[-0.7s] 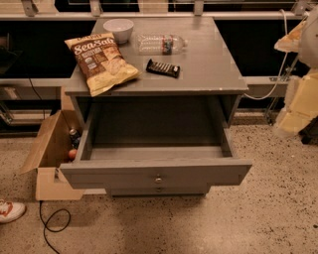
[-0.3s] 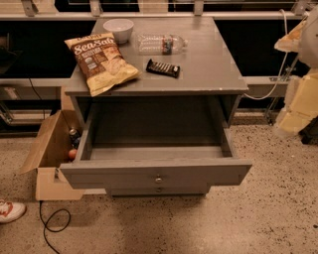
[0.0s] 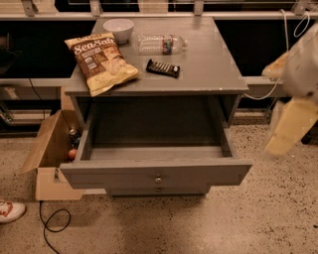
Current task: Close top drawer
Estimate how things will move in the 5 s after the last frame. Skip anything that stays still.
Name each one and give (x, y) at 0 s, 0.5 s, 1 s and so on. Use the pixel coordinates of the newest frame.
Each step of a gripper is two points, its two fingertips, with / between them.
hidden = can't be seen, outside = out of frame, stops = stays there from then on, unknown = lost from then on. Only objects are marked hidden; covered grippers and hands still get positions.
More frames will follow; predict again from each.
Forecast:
gray drawer with round knob: (157, 141) (157, 141) (157, 141) (157, 141) (157, 141) (157, 141) (157, 141) (157, 140) (157, 136) (157, 134) (157, 131)
robot gripper with yellow fingers: (263, 74)/(268, 155) (232, 131)/(234, 193) (215, 169)/(216, 202) (208, 189)/(208, 197) (207, 190)/(208, 196) (203, 184)/(203, 189) (198, 178)/(199, 182) (195, 173)/(195, 177) (193, 170)/(194, 174) (192, 166)/(193, 171) (194, 164)/(194, 168)

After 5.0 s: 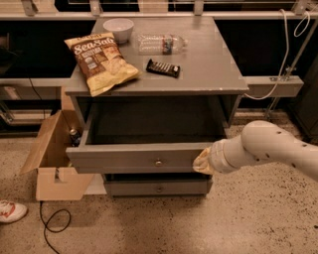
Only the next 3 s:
gray drawer with round knob: (157, 131) (157, 127) (157, 123) (156, 119) (156, 117) (156, 114) (156, 112)
robot gripper with yellow fingers: (194, 164)/(194, 168) (195, 159)/(195, 163) (196, 152)/(196, 156) (196, 144)/(196, 148) (195, 137)/(196, 141) (194, 133)/(195, 137) (193, 128)/(193, 132)

